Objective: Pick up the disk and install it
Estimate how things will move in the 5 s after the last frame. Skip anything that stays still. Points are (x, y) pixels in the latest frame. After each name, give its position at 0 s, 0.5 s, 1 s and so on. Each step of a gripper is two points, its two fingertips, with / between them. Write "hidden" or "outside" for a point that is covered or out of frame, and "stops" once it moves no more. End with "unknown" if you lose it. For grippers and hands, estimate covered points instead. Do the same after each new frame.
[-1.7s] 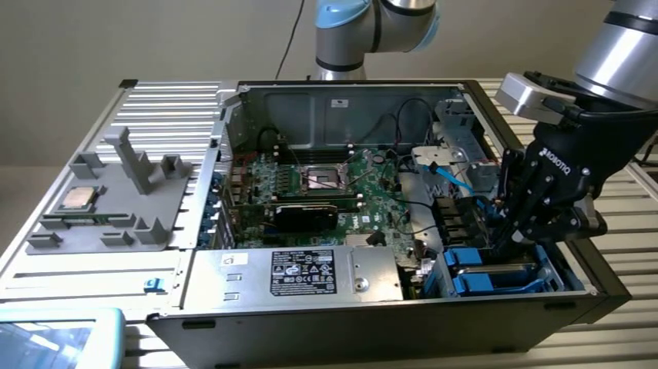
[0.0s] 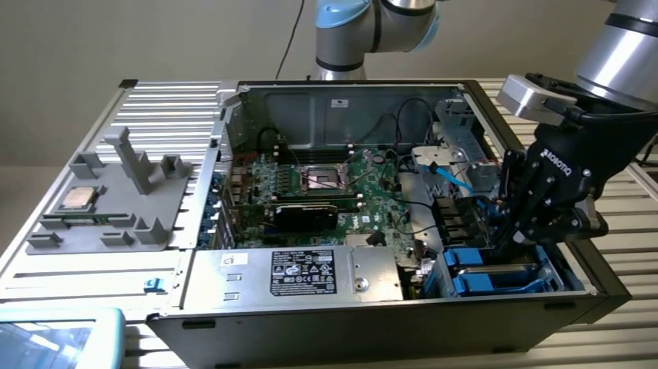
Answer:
gripper: (504, 244)/(506, 249) (503, 245)/(506, 250) (503, 246)/(505, 250) (503, 246)/(505, 250) (502, 246)/(506, 250) (502, 240)/(510, 252) (508, 231)/(519, 246) (518, 221)/(529, 235) (521, 217)/(533, 231) (519, 212)/(531, 226) (510, 210)/(521, 224)

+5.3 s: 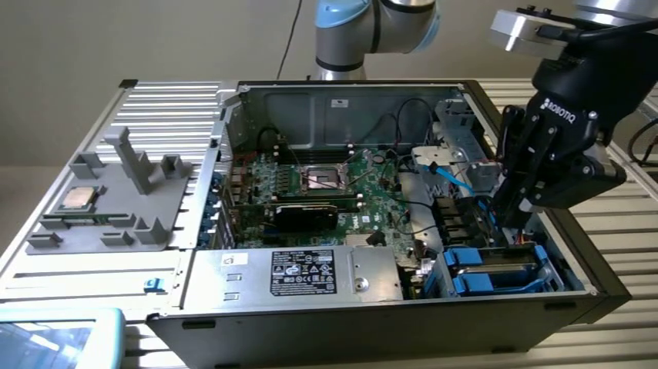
gripper: (503, 210)/(513, 223) (495, 206)/(504, 220) (493, 200)/(503, 213) (494, 201)/(503, 213) (494, 201)/(503, 213) (494, 201)/(503, 214) (493, 203)/(502, 216) (492, 206)/(501, 219) stops

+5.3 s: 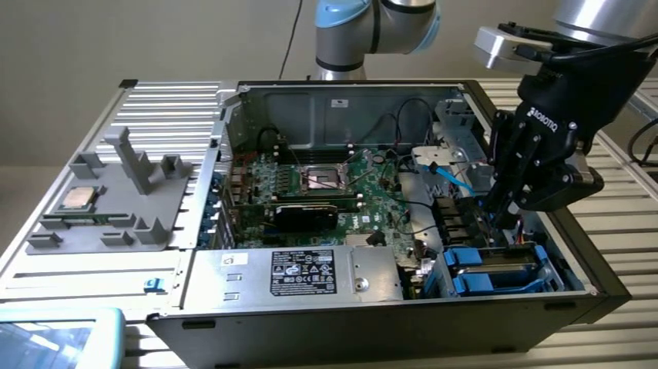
gripper: (494, 210)/(503, 224) (493, 210)/(502, 224) (495, 214)/(499, 220) (496, 215)/(498, 219) (496, 215)/(498, 219) (496, 215)/(498, 219) (496, 215)/(498, 219) (498, 220)/(500, 224) (499, 226)/(501, 230) stops

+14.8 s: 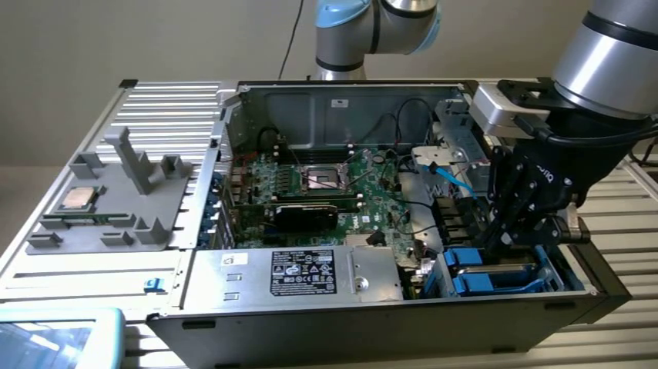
gripper: (494, 243)/(496, 247) (495, 243)/(497, 247) (494, 243)/(496, 248) (494, 243)/(496, 248) (494, 243)/(497, 248) (496, 232)/(504, 247) (501, 225)/(510, 240) (505, 220)/(515, 235) stops

